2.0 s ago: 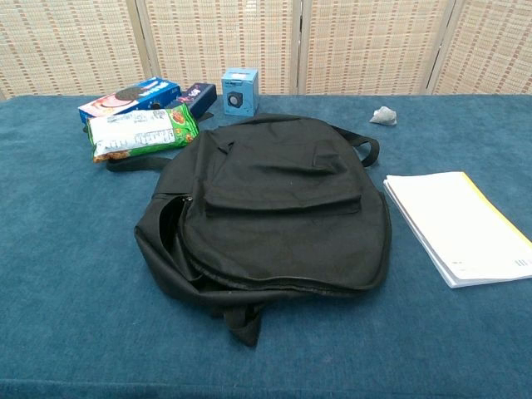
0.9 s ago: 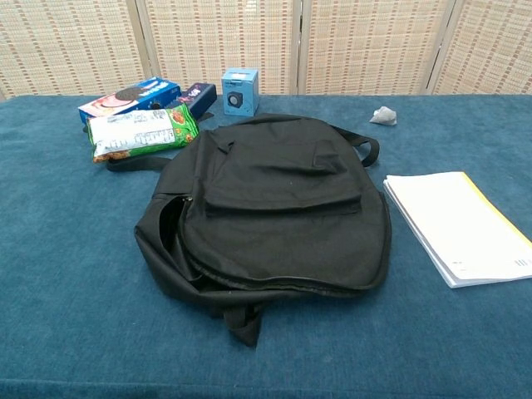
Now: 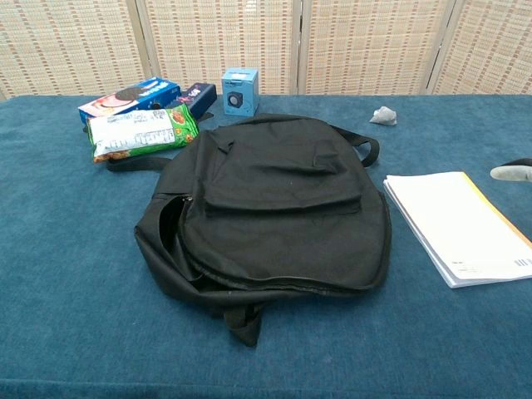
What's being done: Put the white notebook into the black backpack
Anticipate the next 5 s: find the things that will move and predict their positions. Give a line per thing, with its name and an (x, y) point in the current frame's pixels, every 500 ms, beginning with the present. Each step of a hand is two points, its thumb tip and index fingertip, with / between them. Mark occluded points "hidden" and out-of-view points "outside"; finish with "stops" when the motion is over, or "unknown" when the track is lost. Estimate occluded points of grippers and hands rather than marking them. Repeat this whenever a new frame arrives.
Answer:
white notebook: (460, 226) (460, 226) (449, 218) (426, 205) (421, 202) (421, 202) (421, 201) (420, 201) (418, 200) (409, 195) (388, 185)
right robot hand: (530, 262)/(492, 173) (530, 281)/(478, 190) (522, 269)/(459, 182) (489, 254)/(429, 170) (514, 241)/(448, 159) (508, 239)/(443, 172) (496, 243)/(434, 188) (498, 244)/(437, 193) (496, 244)/(433, 193) (479, 235)/(420, 190) (444, 215)/(402, 179)

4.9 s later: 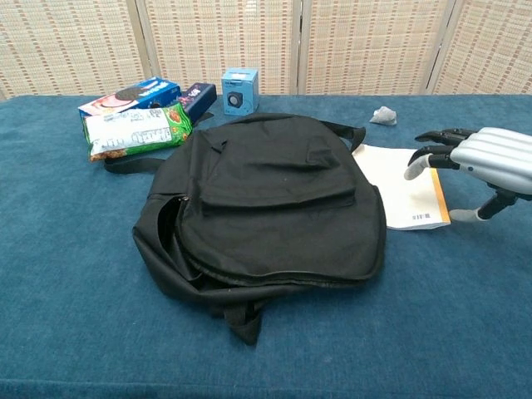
white notebook: (392, 186) (372, 181) (371, 178) (369, 178) (378, 174) (427, 141) (503, 60) (515, 47) (520, 40) (520, 45) (521, 47)
black backpack: (261, 211) (251, 207) stops
green and white snack bag: (136, 132) (125, 130) stops
left robot hand: outside outside outside outside outside outside (0, 129)/(44, 59) (117, 176)/(178, 105) (198, 214)/(265, 150) (196, 242)/(262, 186) (190, 259)/(254, 215)
right robot hand: (451, 214)/(407, 177) (420, 216)/(382, 189) (407, 206)/(377, 189) (399, 207)/(388, 192) (404, 195)/(404, 183) (456, 145)/(455, 135) outside outside outside outside outside

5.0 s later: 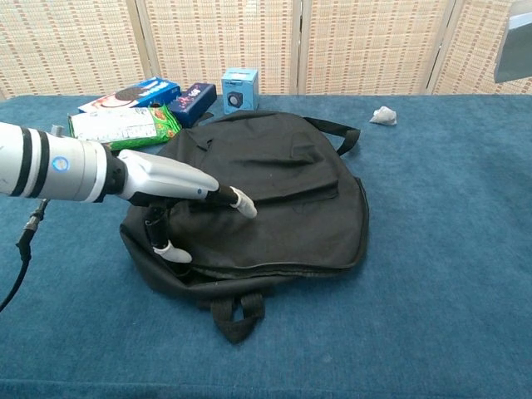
white notebook: (521, 47) (522, 50) (523, 48) (524, 43) (523, 42) (519, 33) (487, 12) (404, 14) (314, 63) (254, 137) (231, 187)
black backpack: (247, 206) (247, 206) (247, 206) (247, 206) (247, 206) (247, 202) (248, 190) (247, 187) (246, 186) (245, 184) (244, 182)
left robot hand: (190, 259)/(254, 215) (209, 254)/(266, 201) (225, 234)/(249, 210) (230, 212)/(234, 209) (226, 198)/(229, 195) (206, 157)/(208, 151) (185, 120)/(185, 113) (179, 108)/(178, 103) (178, 102)/(177, 96) (176, 97)/(174, 90) (172, 94)/(170, 87)
right robot hand: outside outside outside outside outside outside outside outside (341, 62)/(347, 28) (309, 119)/(312, 95) (274, 174)/(274, 159)

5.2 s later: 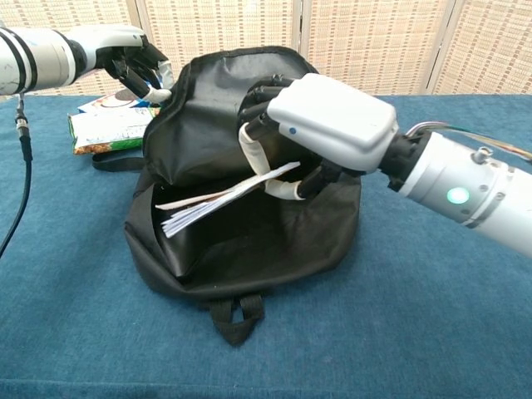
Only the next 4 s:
white notebook: (226, 197) (227, 193) (233, 196) (242, 208) (248, 215) (249, 216) hidden hidden hidden
black backpack: (244, 181) (242, 180) (241, 180) (241, 183) (242, 189) (244, 197) (244, 205) stops
left robot hand: (170, 93)/(168, 86) (162, 93)/(160, 86) (158, 96)/(156, 89) (160, 106)/(158, 99) (160, 126)/(162, 122) (139, 142)/(149, 137) (94, 138)/(111, 123) outside outside
right robot hand: (265, 185)/(265, 173) (263, 188)/(263, 177) (274, 188)/(273, 178) (315, 188)/(241, 105) (398, 126)/(337, 42) (472, 63)/(432, 0) outside outside outside

